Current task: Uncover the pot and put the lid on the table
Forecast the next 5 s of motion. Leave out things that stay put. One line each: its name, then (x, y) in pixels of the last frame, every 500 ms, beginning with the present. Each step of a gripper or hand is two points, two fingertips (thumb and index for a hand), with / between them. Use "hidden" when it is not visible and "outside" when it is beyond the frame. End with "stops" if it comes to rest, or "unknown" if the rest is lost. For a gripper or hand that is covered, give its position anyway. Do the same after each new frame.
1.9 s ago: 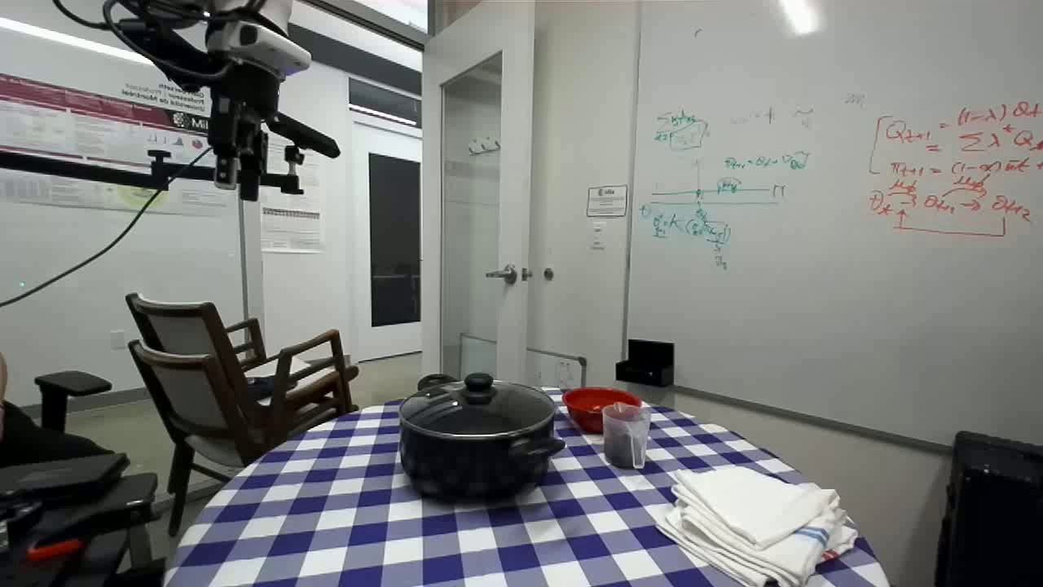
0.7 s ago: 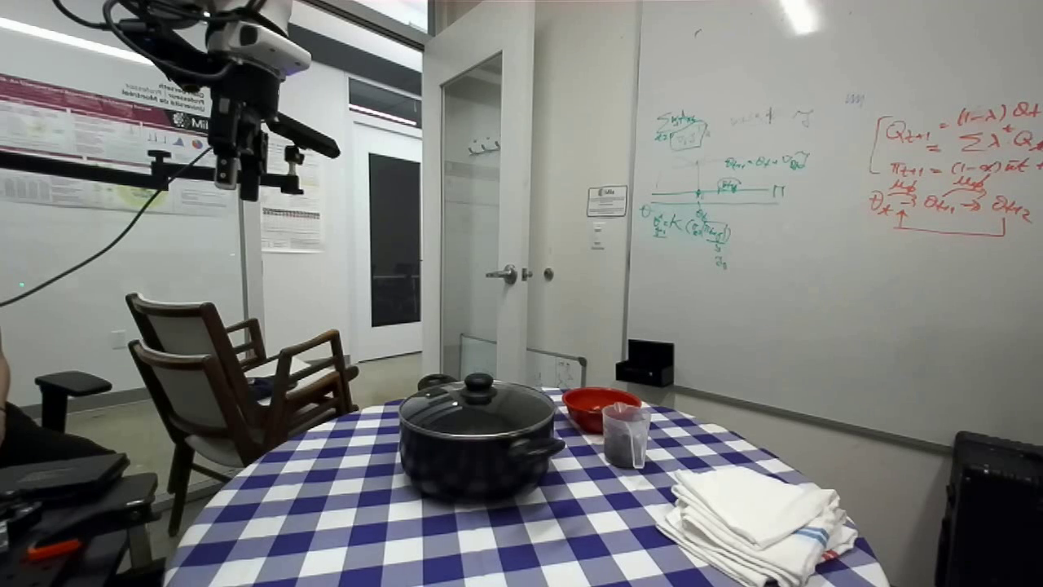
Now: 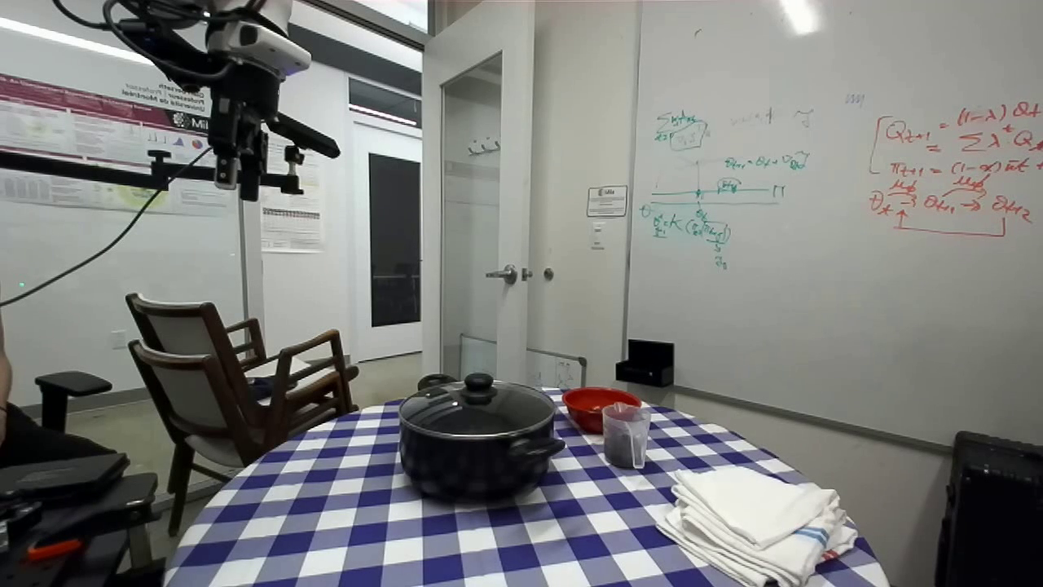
human hand: outside outside outside outside (42, 380)/(57, 385) (74, 411)/(92, 411) (78, 444)/(99, 443) (68, 458)/(91, 460) (66, 463)/(89, 465) stops
gripper: (229, 189)/(252, 201) (229, 189)/(251, 201) (236, 199)/(258, 209) (296, 226)/(310, 232) (362, 264)/(370, 266) (422, 287)/(422, 286) (459, 324)/(457, 318) (467, 356)/(465, 348) (468, 370)/(468, 360) (471, 382)/(473, 370) (469, 388)/(473, 375)

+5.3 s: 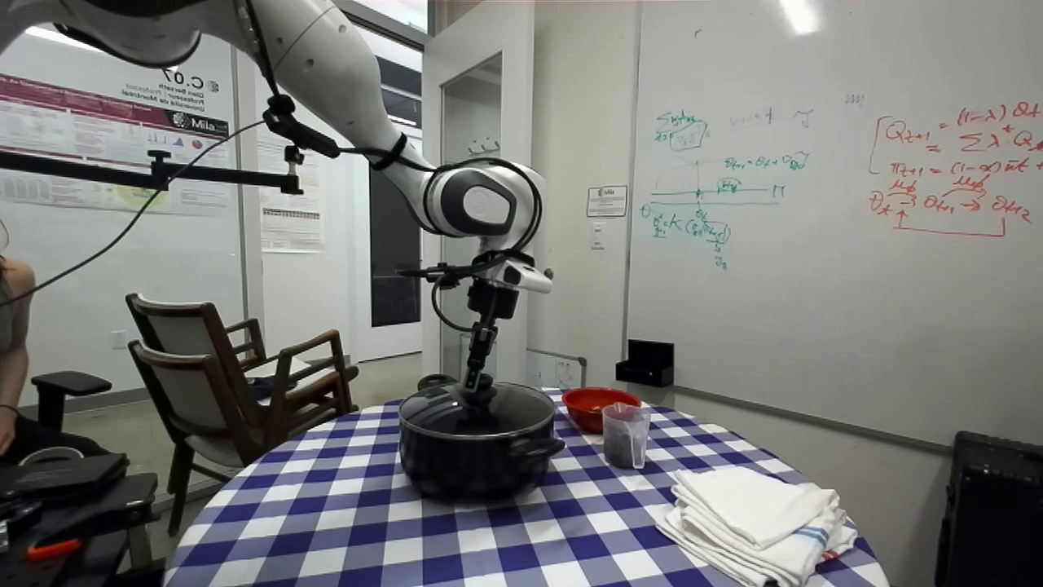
glass pot lid with black knob: (477, 408) (478, 406) (479, 385) (442, 330) (402, 295) (339, 395) (298, 483) (314, 532) (327, 556) (335, 564) (344, 571)
human hand: (62, 466)/(85, 470) (54, 452)/(75, 454) (31, 339)/(50, 341) outside outside outside outside outside outside outside outside
gripper: (469, 392)/(472, 380) (467, 393)/(470, 386) (472, 369)/(472, 363) (469, 277)/(466, 277) (380, 265)/(390, 267) (303, 357)/(328, 352) (285, 457)/(314, 446) (312, 500)/(343, 486) (308, 543)/(345, 527) (314, 546)/(351, 530) (322, 547)/(360, 532)

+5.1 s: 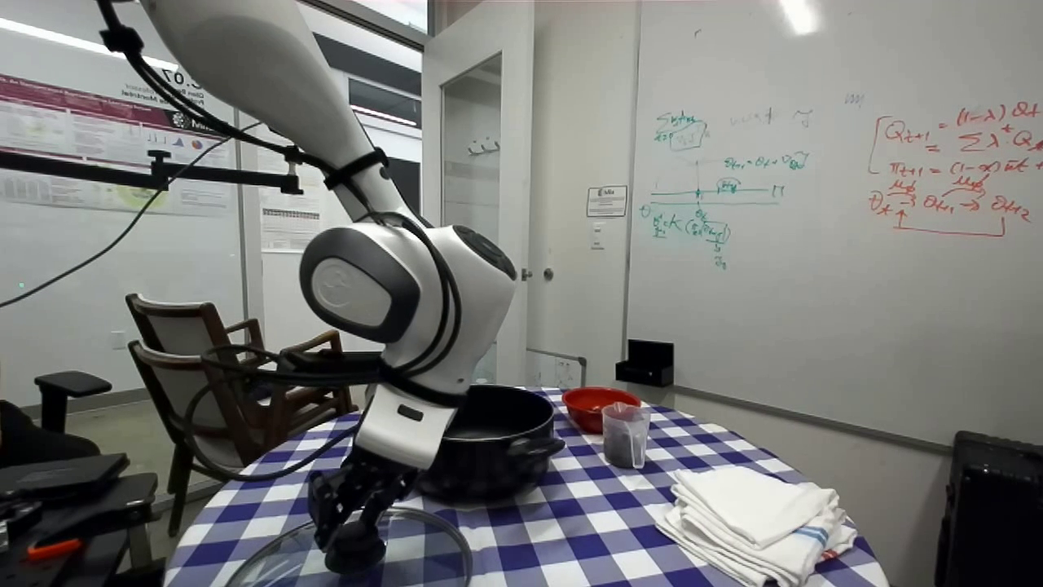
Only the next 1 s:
gripper: (322, 549)/(360, 534) (317, 553)/(366, 534) (307, 545)/(378, 516)

